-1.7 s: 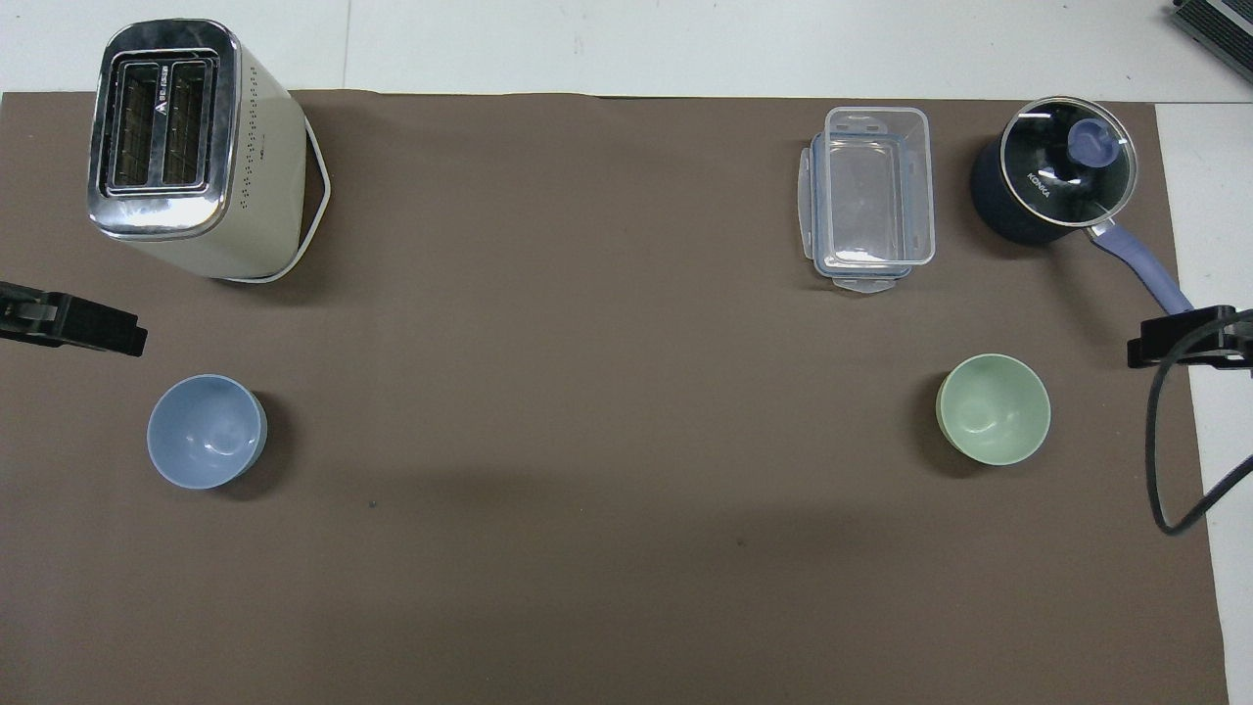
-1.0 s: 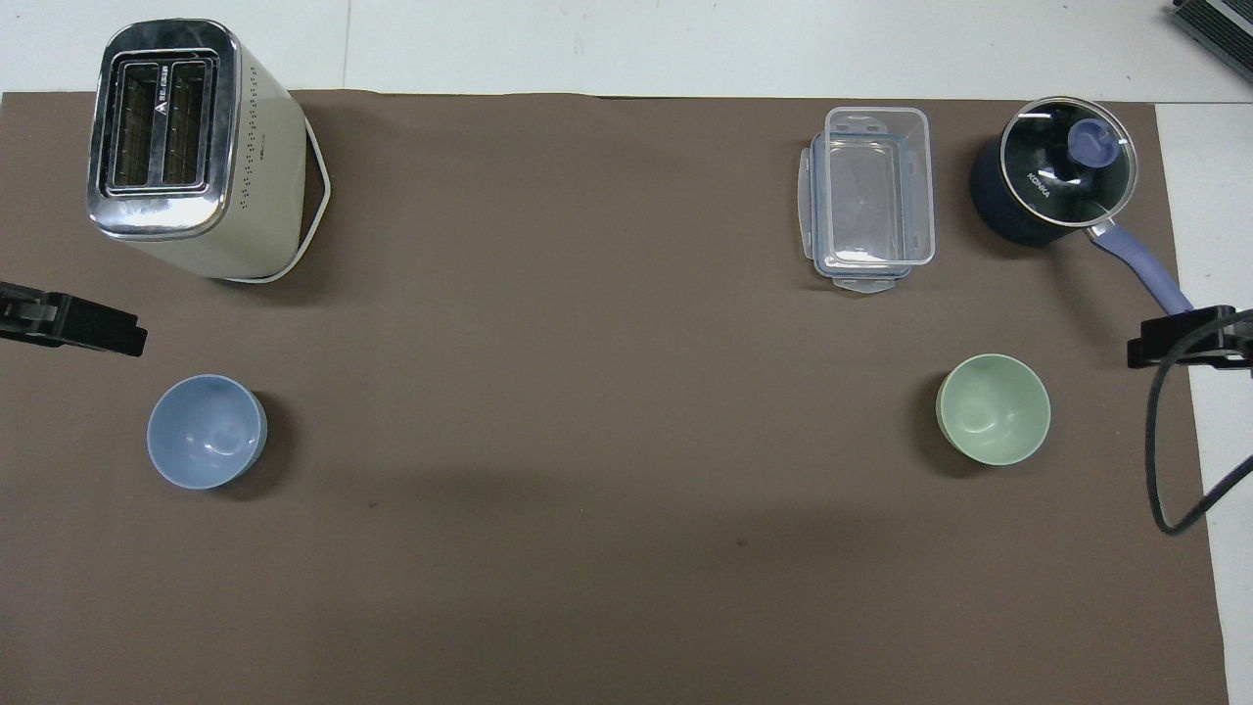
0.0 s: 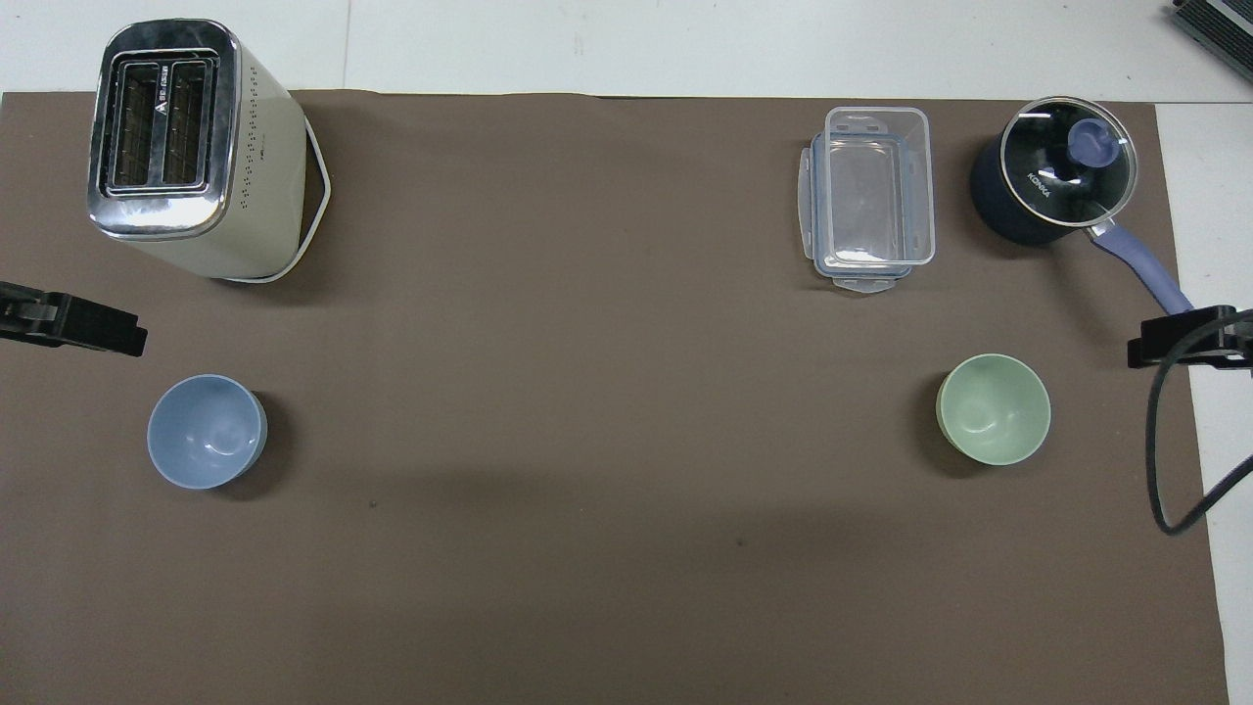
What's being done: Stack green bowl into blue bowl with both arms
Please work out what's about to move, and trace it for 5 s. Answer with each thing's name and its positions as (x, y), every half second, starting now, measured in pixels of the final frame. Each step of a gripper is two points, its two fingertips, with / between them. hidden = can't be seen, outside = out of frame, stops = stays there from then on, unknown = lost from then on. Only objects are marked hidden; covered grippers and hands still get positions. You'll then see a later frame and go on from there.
robot's left gripper: (132, 340)/(21, 325) (132, 340)/(21, 325) (124, 339)/(14, 327) (102, 348)/(5, 336) (90, 369)/(6, 355) (103, 394)/(34, 379) (133, 424)/(74, 410) (165, 425)/(115, 415) (183, 435)/(145, 427) (181, 434)/(153, 428) (178, 426)/(164, 424)

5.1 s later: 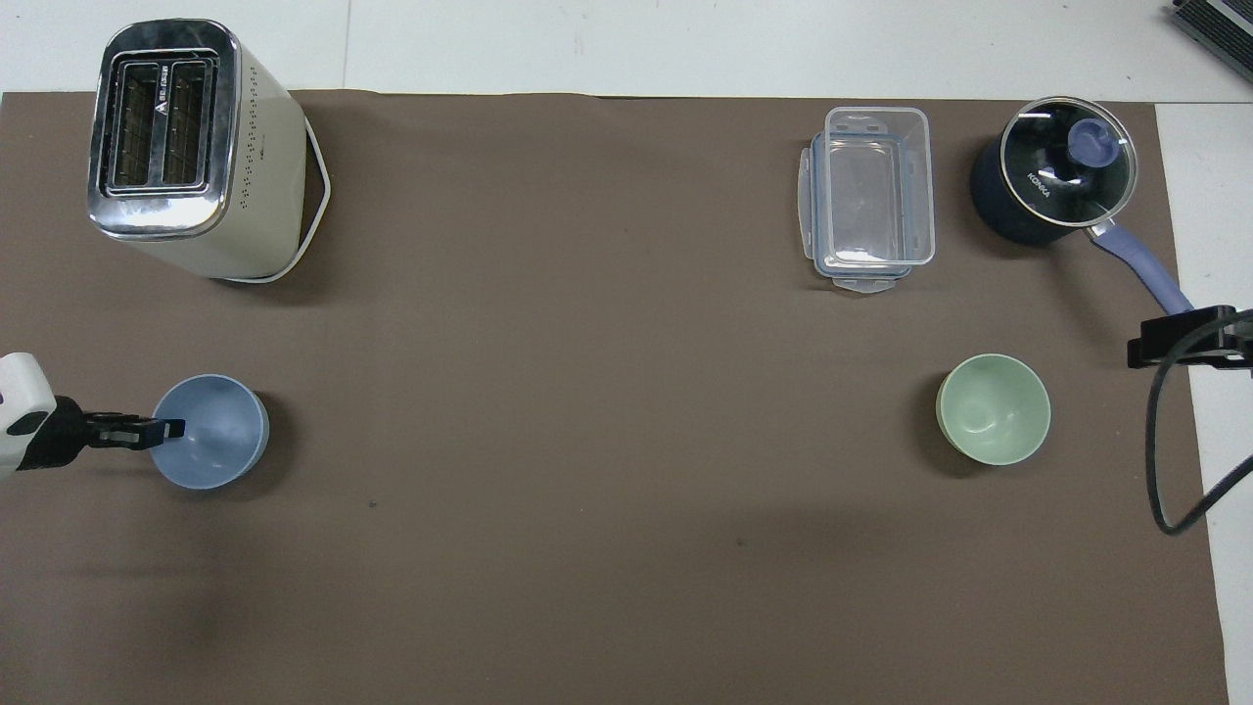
blue bowl: (210, 431) (226, 425) (298, 407) (450, 399) (576, 427) (613, 422) stops
robot's left gripper: (178, 425)/(165, 423) (190, 412)/(187, 411) (258, 391)/(254, 390) (407, 386)/(404, 386) (532, 417)/(529, 417) (570, 411)/(566, 411) (574, 421)/(570, 421) (587, 417)/(551, 417) (509, 386)/(436, 389) (358, 350)/(274, 340) (206, 303)/(100, 283)
robot's right gripper: outside/(1137, 354) outside/(1137, 354) outside/(1137, 354) outside/(1137, 354) outside/(1137, 354) outside/(1137, 354) outside/(1137, 354) outside/(1138, 351) (1250, 350)/(1134, 341) (1235, 348)/(1122, 339) (1190, 349)/(1089, 344)

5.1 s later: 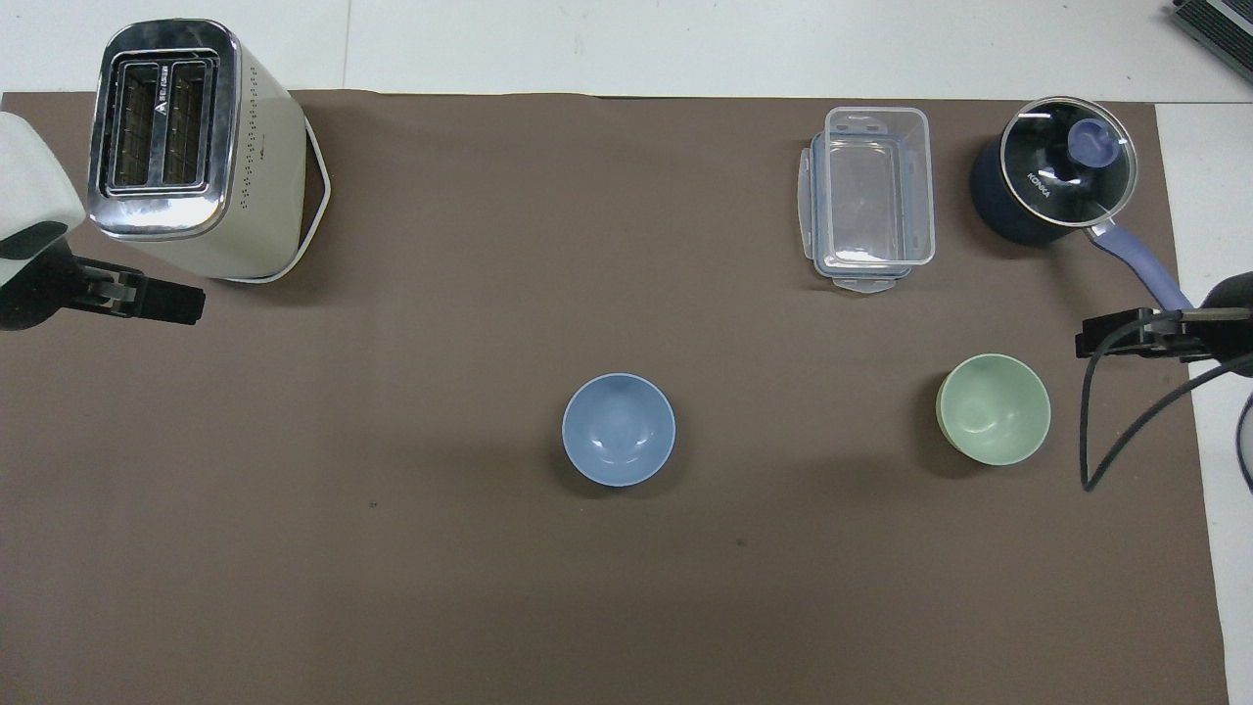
green bowl: (993, 409) (993, 409) (993, 409) (993, 409) (994, 409) (1009, 402) (975, 377) (859, 365) (742, 372) (669, 379) (621, 401)
robot's left gripper: (191, 302)/(82, 280) (183, 309)/(78, 290) (176, 326)/(72, 309) stops
robot's right gripper: (1180, 350)/(1082, 347) (1120, 375)/(1040, 375) (1091, 394)/(1019, 396) (1086, 408)/(1018, 410) (1055, 413)/(1029, 413) (1052, 407)/(1049, 407) (1050, 373)/(1047, 373) (905, 365)/(902, 365) (805, 381)/(801, 381) (730, 389)/(726, 389) (680, 405)/(677, 404)

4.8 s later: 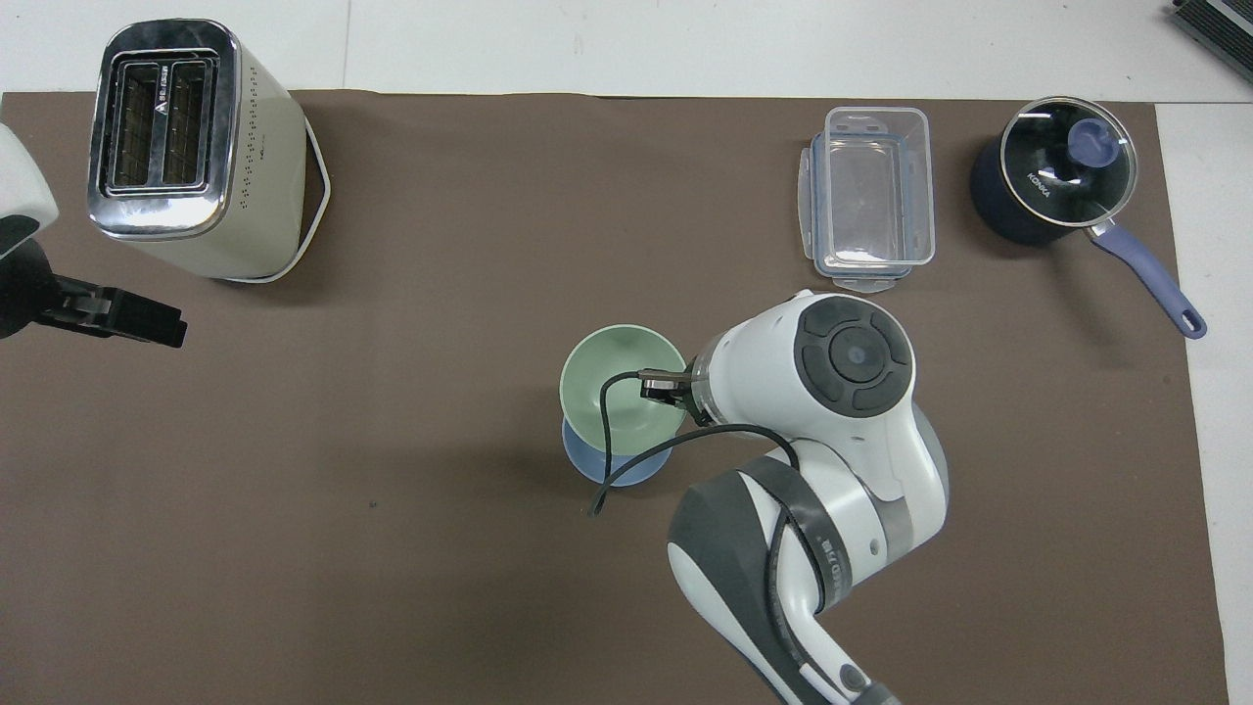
green bowl: (624, 390) (617, 415) (617, 417) stops
robot's right gripper: (687, 399)/(684, 398) (675, 422)/(672, 422) (674, 424)/(671, 424) (670, 430)/(667, 430) (670, 431)/(667, 431) (669, 427)/(665, 427) (669, 427)/(666, 427) (701, 424)/(655, 419) (829, 360)/(748, 349) (1030, 366)/(937, 355) (1155, 364)/(1058, 351)

